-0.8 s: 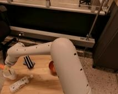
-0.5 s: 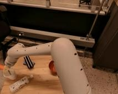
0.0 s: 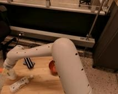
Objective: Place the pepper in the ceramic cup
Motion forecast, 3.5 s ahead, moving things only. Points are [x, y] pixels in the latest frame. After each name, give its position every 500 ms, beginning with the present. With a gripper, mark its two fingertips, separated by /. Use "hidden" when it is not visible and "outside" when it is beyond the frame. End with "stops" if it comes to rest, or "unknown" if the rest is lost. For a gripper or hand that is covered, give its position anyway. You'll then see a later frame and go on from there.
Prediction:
orange pepper: [1, 71] [1, 71] [2, 71] [3, 70] [4, 70] stops
robot's right gripper: [2, 73]/[2, 71] [3, 74]/[3, 72] [4, 73]/[5, 72] [5, 73]/[6, 72] [6, 73]/[7, 71] [6, 74]/[8, 70] [4, 77]/[8, 66] [4, 78]/[9, 65]

